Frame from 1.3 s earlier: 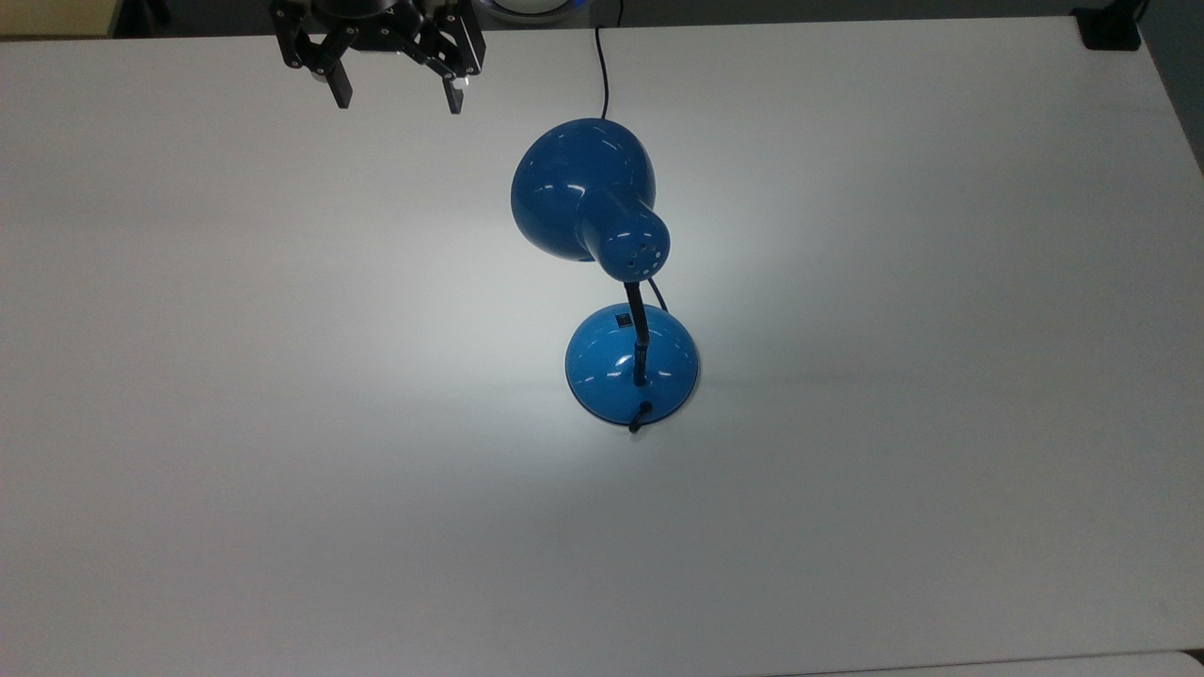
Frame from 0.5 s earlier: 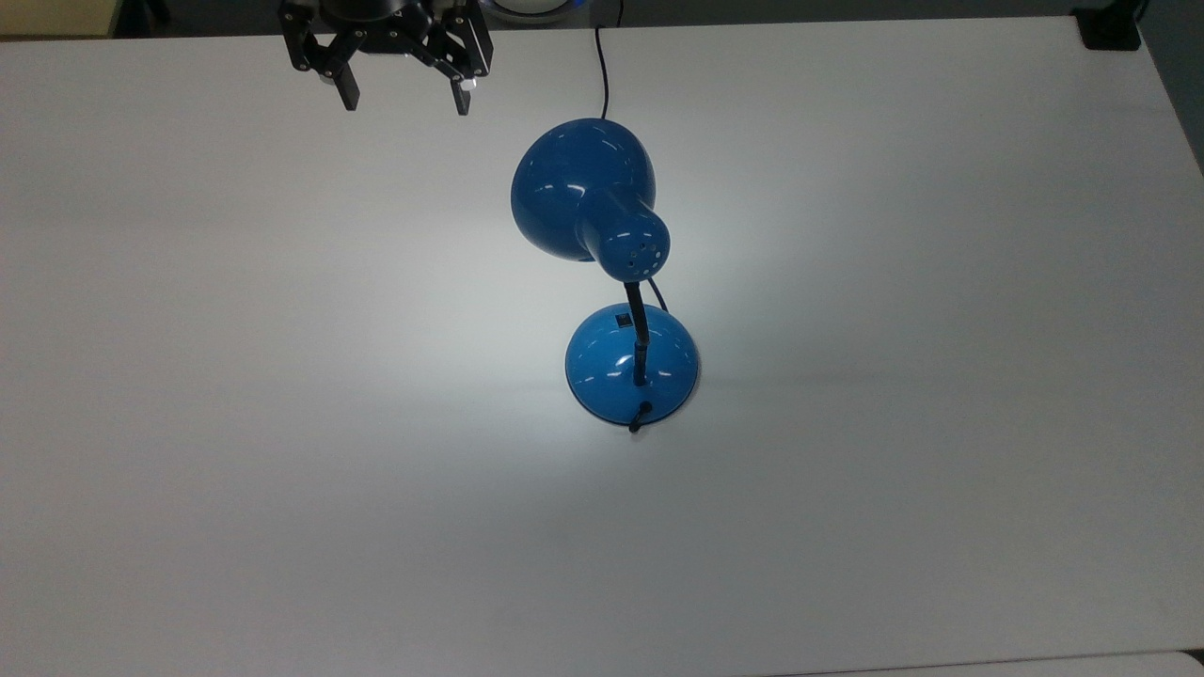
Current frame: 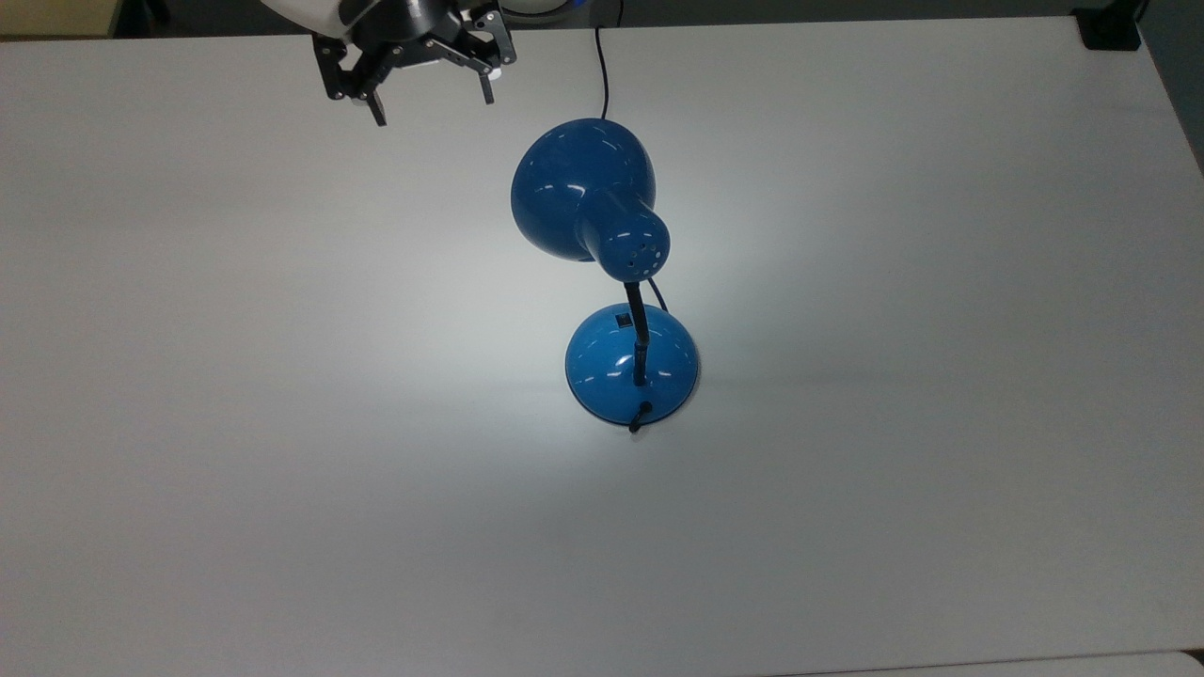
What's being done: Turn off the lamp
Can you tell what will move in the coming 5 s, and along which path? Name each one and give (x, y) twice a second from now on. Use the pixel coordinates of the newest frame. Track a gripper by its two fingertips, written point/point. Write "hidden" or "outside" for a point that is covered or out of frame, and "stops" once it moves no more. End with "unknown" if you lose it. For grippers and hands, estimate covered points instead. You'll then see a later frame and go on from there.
black robot gripper: (382, 124)/(489, 102) (500, 180)/(543, 166) (576, 261)/(593, 256) (613, 309)/(624, 307) (620, 317)/(631, 315) (624, 323)/(635, 321) (625, 325)/(636, 323) (625, 306)/(638, 303) (599, 235)/(625, 231) (493, 125)/(561, 121) (388, 94)/(499, 98)

